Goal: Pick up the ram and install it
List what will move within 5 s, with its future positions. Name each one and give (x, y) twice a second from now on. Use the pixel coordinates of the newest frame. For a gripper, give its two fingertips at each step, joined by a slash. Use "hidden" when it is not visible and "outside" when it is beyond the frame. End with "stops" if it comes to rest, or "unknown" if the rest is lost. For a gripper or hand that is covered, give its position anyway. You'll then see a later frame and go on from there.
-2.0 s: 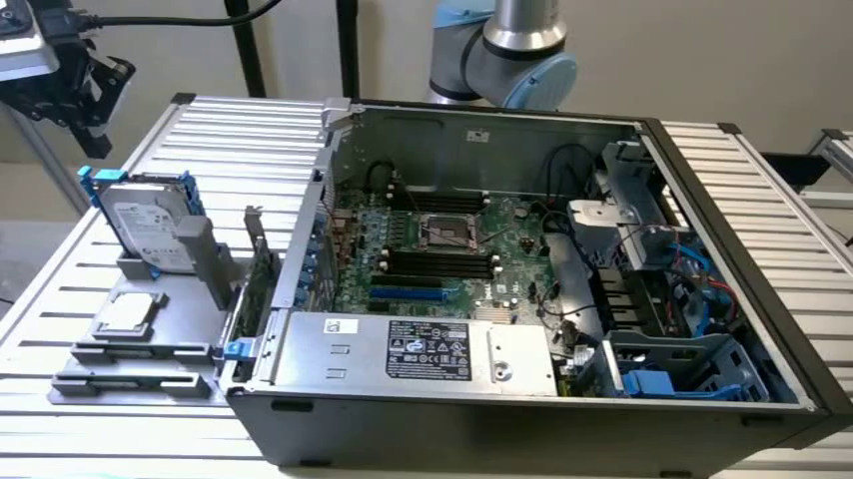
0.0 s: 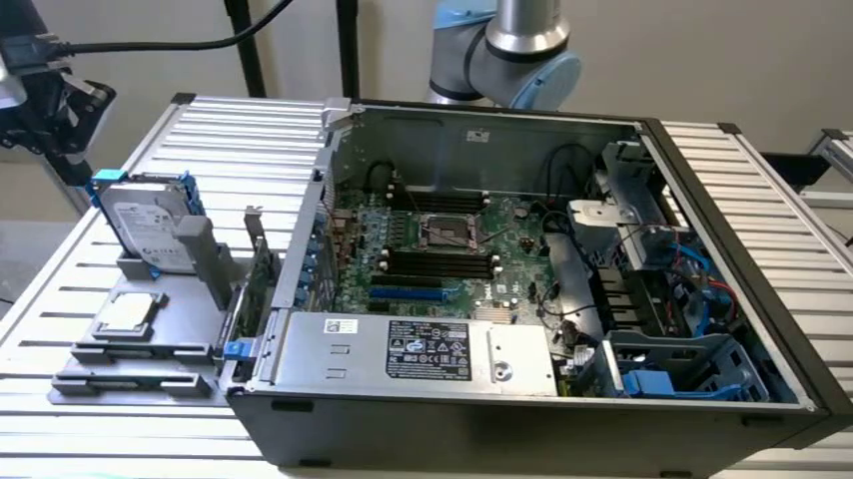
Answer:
gripper: (82, 181)/(82, 181) (75, 191)/(75, 191) (69, 200)/(68, 200) (62, 209)/(61, 209) (58, 214)/(58, 214) (58, 214)/(57, 214) (58, 214)/(57, 214) (55, 217)/(55, 217) (53, 226)/(52, 226) (58, 237)/(58, 237) (60, 251)/(59, 251)

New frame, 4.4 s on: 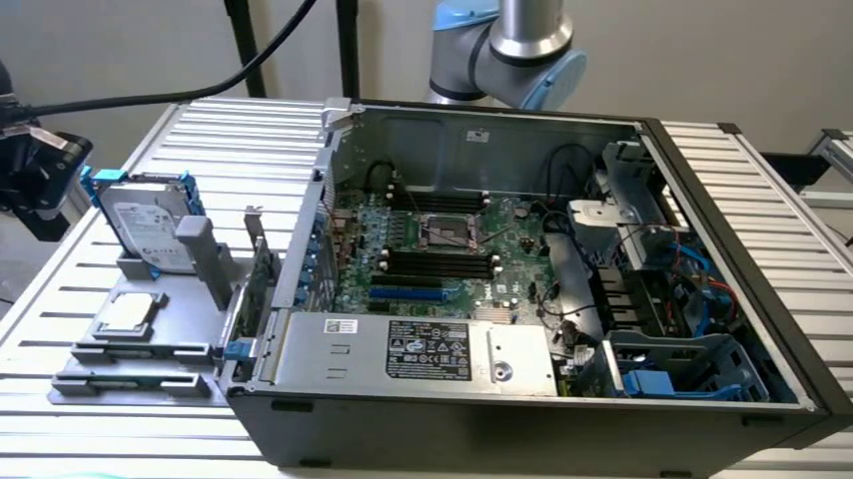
gripper: (58, 235)/(57, 234) (59, 249)/(59, 249) (62, 256)/(61, 256) (62, 258)/(62, 258) (63, 260)/(62, 260) (64, 262)/(63, 262) (64, 264)/(63, 264) (64, 265)/(63, 266) stops

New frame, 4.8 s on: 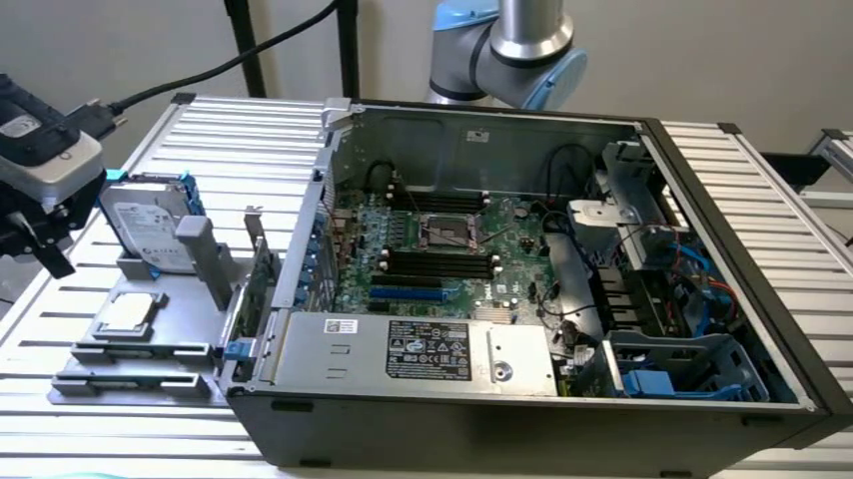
gripper: (65, 270)/(64, 271) (66, 272)/(65, 273) (66, 274)/(66, 275) (68, 278)/(67, 278) (69, 280)/(69, 281) (71, 283)/(70, 284) (72, 286)/(72, 286) (74, 288)/(73, 289) (76, 291)/(75, 292) stops

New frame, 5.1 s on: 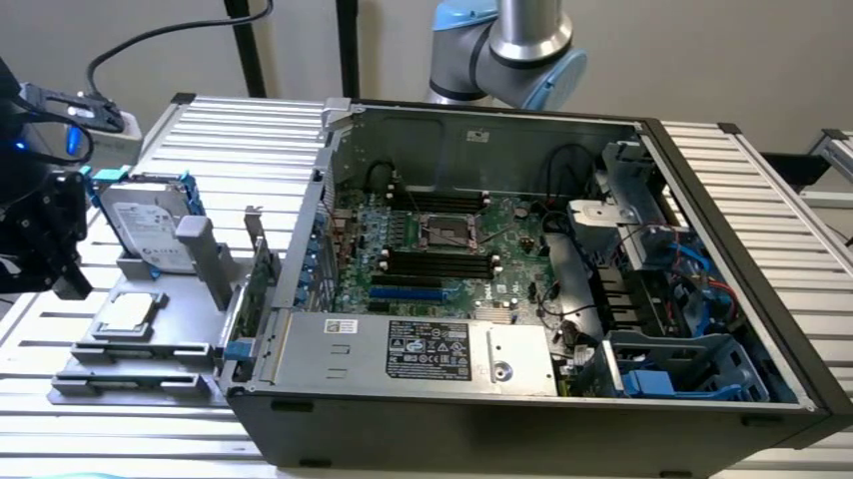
gripper: (79, 295)/(78, 295) (83, 289)/(75, 302) (89, 284)/(71, 314) (93, 292)/(75, 322) (95, 302)/(77, 333) (97, 312)/(80, 343) (100, 321)/(83, 352) (104, 327)/(87, 358) (107, 333)/(91, 364) (111, 339)/(96, 370) (115, 345)/(100, 376)

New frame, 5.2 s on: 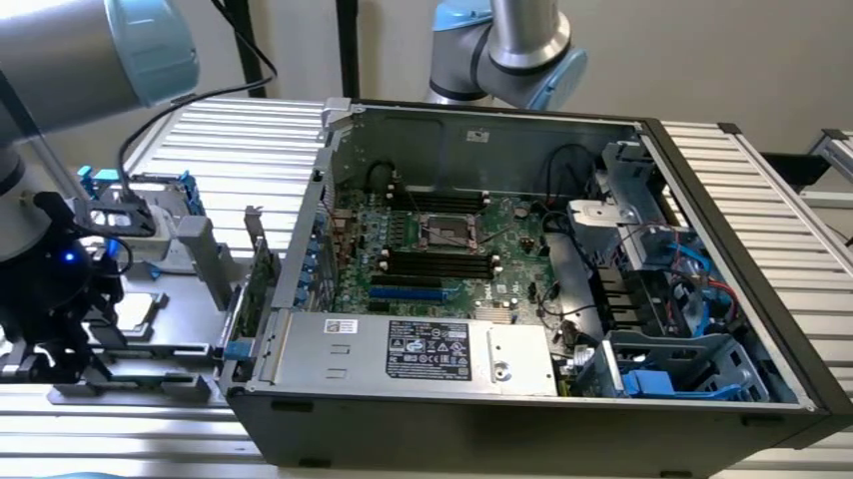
gripper: (117, 347)/(101, 378) (121, 353)/(106, 383) (125, 358)/(111, 388) (130, 362)/(116, 392) (136, 365)/(122, 394) (138, 366)/(125, 395) (141, 367)/(127, 396) (139, 374)/(131, 390) (137, 378)/(133, 386) stops

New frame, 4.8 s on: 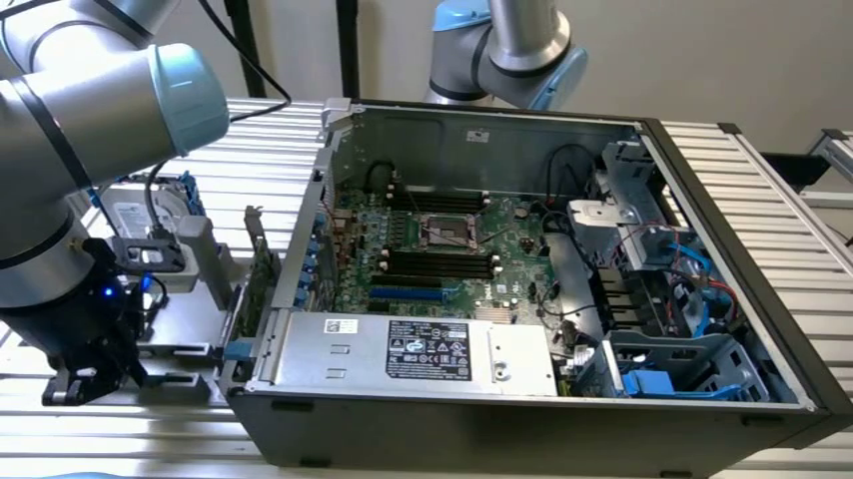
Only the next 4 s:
green RAM stick: (128, 382) (124, 377) (119, 373) (115, 369) (110, 364) (103, 354) (96, 342) (90, 328) (90, 313)
gripper: (136, 380)/(134, 384) (135, 380)/(134, 383) (133, 378)/(131, 381) (127, 372)/(125, 375) (117, 363)/(115, 366) (106, 352)/(105, 355) (97, 339)/(95, 343) (91, 326)/(89, 329) (89, 312)/(87, 315)

